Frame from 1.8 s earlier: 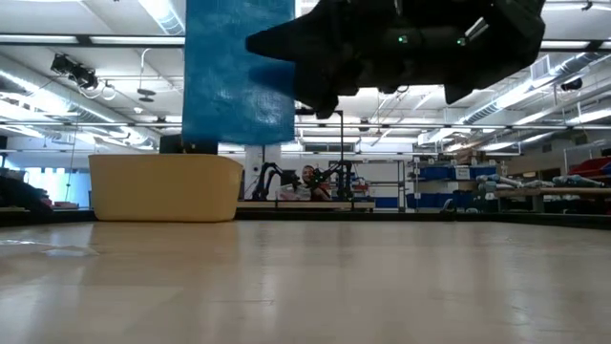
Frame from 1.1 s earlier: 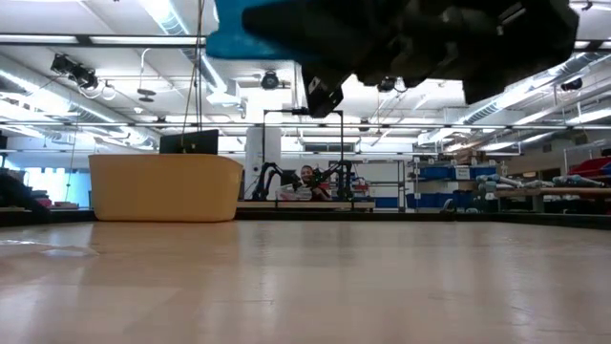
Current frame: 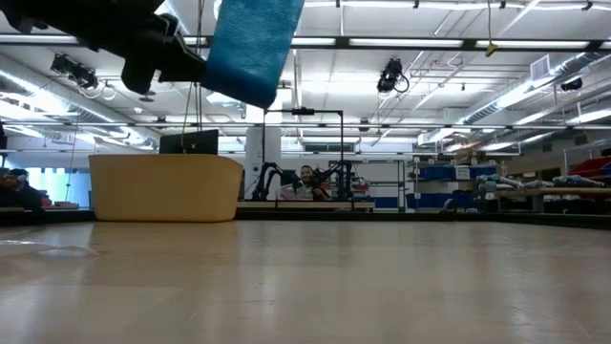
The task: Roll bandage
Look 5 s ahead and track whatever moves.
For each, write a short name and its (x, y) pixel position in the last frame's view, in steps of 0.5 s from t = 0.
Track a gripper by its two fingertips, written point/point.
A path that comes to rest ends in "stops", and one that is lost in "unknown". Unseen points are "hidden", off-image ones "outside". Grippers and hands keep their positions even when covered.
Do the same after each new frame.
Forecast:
blue bandage: (254, 46) (258, 21) hidden hidden hidden (227, 20) (239, 12) (249, 8) (265, 6) (310, 6) (304, 25)
robot's left gripper: (221, 77)/(221, 77) (229, 20)/(229, 21) outside outside outside outside outside outside outside outside outside
robot's right gripper: outside outside outside outside outside/(286, 6) (315, 3)/(314, 25) outside/(311, 8) outside outside outside (301, 41)/(301, 41)

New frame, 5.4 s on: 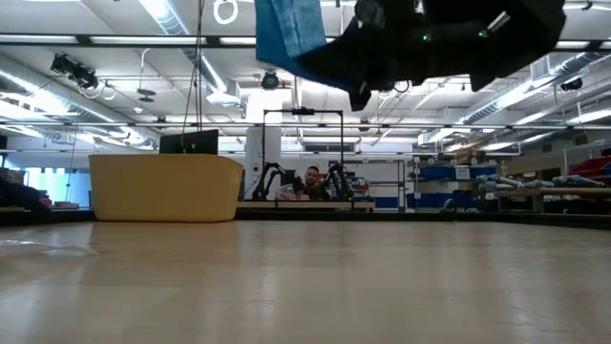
blue bandage: (296, 40) hidden (265, 7) hidden hidden (275, 17) (272, 31) (277, 26) (279, 16) (271, 23) hidden
robot's left gripper: outside outside outside outside outside outside (221, 9)/(219, 9) (235, 14)/(235, 14) outside outside outside
robot's right gripper: (292, 63)/(292, 63) outside outside outside outside outside/(312, 1) (323, 10)/(328, 40) outside outside outside outside

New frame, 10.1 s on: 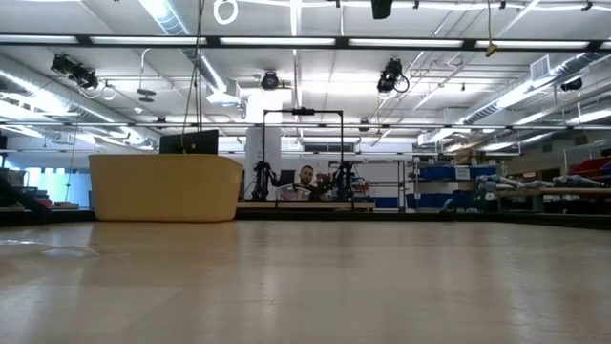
robot's right gripper: outside outside outside/(329, 2) outside outside outside outside outside outside outside outside

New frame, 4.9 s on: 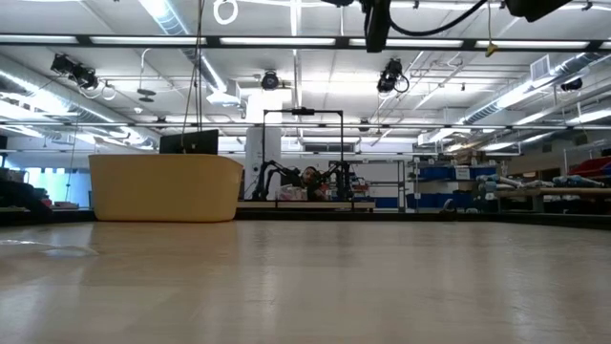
blue bandage: hidden (275, 21) (295, 7) hidden hidden hidden hidden hidden hidden hidden hidden
robot's right gripper: outside outside/(302, 13) outside outside outside outside outside outside outside outside outside

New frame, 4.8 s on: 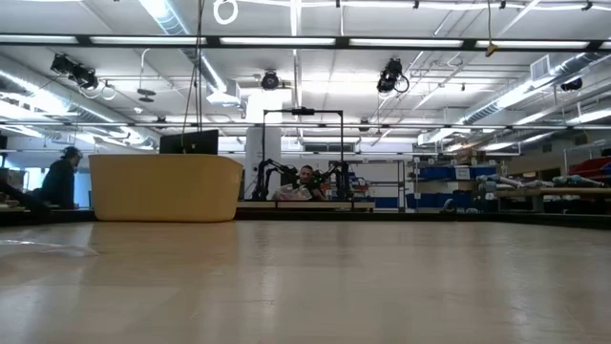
blue bandage: hidden hidden hidden hidden hidden (322, 3) (302, 11) (299, 12) (303, 16) (307, 22) (308, 35)
robot's left gripper: outside outside outside outside outside outside outside outside outside (279, 15)/(279, 18) (280, 25)/(279, 28)
robot's right gripper: outside outside outside outside outside outside outside outside outside outside outside/(365, 7)

